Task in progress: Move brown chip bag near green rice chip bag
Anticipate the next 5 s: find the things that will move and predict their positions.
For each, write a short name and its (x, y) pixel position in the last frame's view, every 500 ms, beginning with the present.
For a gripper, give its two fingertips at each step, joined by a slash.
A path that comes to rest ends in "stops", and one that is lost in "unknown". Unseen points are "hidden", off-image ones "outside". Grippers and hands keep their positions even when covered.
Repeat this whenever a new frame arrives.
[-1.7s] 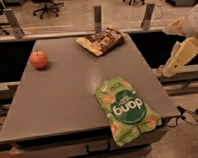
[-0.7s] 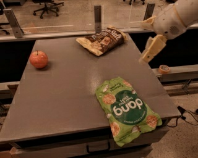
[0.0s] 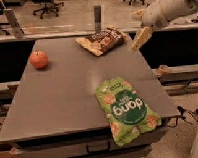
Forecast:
brown chip bag: (103, 41) (103, 41) (103, 41) (103, 41) (103, 41) (103, 41) (103, 41) (103, 41) (102, 41) (100, 40) (98, 39)
robot gripper: (130, 51)/(131, 16) (129, 51)/(131, 16) (123, 50)/(129, 18) (116, 50)/(126, 21) (110, 48)/(124, 24) (103, 45)/(121, 24) (100, 44)/(119, 26) (100, 44)/(117, 28) (103, 41)/(111, 32) (103, 37)/(106, 32) (102, 34)/(103, 31)

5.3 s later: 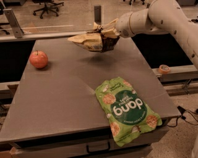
brown chip bag: (97, 39) (105, 46) (112, 54) (117, 60) (119, 64) (119, 66) (118, 69) (118, 70) (120, 70) (127, 68) (128, 68)
green rice chip bag: (126, 110) (126, 110) (126, 110) (126, 110) (126, 110) (126, 111) (126, 114) (127, 118) stops
robot gripper: (101, 32)/(102, 29) (109, 39)/(110, 36) (116, 46)/(118, 43) (122, 53)/(124, 50) (124, 59)/(126, 55) (122, 65)/(130, 56) (117, 72)/(137, 52) (117, 74)/(142, 48) (122, 72)/(148, 45) (138, 59)/(162, 34) (155, 35)/(179, 14)

